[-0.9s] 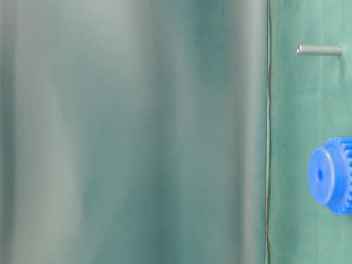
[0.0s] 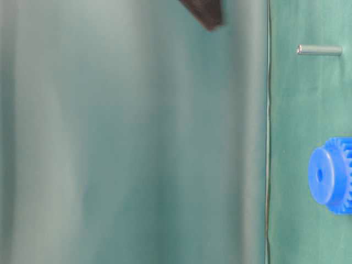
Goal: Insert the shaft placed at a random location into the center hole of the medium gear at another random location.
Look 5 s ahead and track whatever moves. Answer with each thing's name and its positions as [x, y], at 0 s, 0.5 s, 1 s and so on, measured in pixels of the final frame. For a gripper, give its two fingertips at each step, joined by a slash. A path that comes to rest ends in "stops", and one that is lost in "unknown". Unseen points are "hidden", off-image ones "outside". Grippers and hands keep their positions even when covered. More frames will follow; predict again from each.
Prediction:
silver metal shaft: [320, 50] [320, 50] [320, 50] [320, 50] [291, 53] [263, 55] [246, 66] [251, 107] [251, 157] [257, 172] [273, 175]
black robot gripper: [213, 28]/[223, 24] [243, 37]/[249, 33] [273, 46]/[276, 41] [304, 56]/[302, 50] [275, 58]/[275, 53] [247, 61]/[247, 55] [230, 71]/[230, 66] [233, 113]/[234, 107] [232, 163]/[233, 156] [238, 179]/[239, 172] [253, 182]/[255, 175]

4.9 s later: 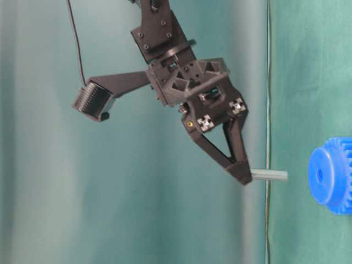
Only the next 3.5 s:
silver metal shaft: [266, 175] [299, 175] [299, 175] [291, 173] [298, 175] hidden hidden hidden
black robot gripper: [247, 182]/[249, 174] [279, 184]/[280, 175] [279, 184]/[280, 176] [272, 182]/[273, 173] [279, 184]/[280, 176] [293, 184]/[294, 176] [308, 183]/[308, 176] [316, 183]/[316, 175]

